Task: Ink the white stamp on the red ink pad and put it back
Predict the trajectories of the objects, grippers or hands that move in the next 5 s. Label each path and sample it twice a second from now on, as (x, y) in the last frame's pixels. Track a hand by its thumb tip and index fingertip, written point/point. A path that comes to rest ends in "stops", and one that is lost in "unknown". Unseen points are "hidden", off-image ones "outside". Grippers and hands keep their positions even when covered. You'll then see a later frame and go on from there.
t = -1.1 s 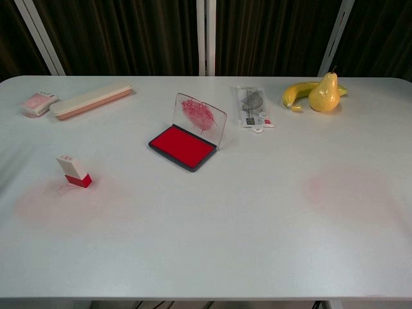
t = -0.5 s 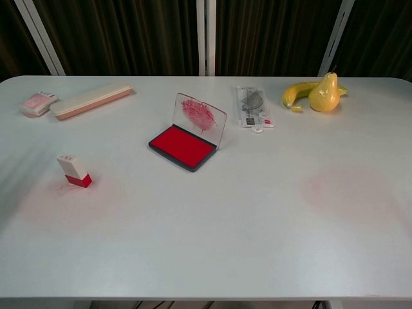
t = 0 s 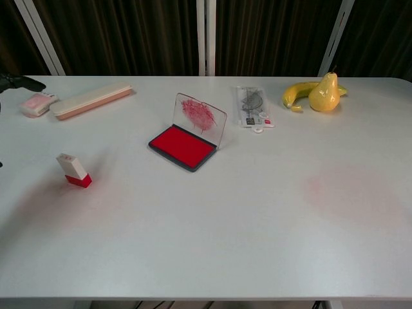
white stamp with red base: (75, 171) (75, 171) (75, 171) (76, 170) (80, 166) (109, 146) (165, 121) (183, 126) (170, 131) (110, 126) (55, 162)
robot hand: (2, 165)/(45, 87) (46, 185)/(76, 146) (64, 177)/(80, 157) (71, 172)/(81, 162) (75, 168)/(83, 158) (105, 147)/(112, 136) (164, 122)/(169, 111) (182, 127)/(187, 116) (169, 133)/(174, 121) (107, 128)/(112, 116) (52, 164)/(58, 152)

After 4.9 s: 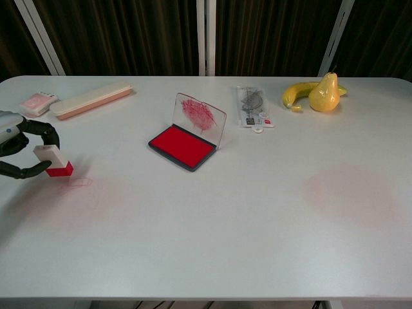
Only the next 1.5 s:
white stamp with red base: (53, 160) (60, 168) (65, 169) (66, 169)
robot hand: (51, 162)/(57, 151) (56, 169)/(64, 158) (55, 167)/(69, 156) (48, 167)/(70, 142)

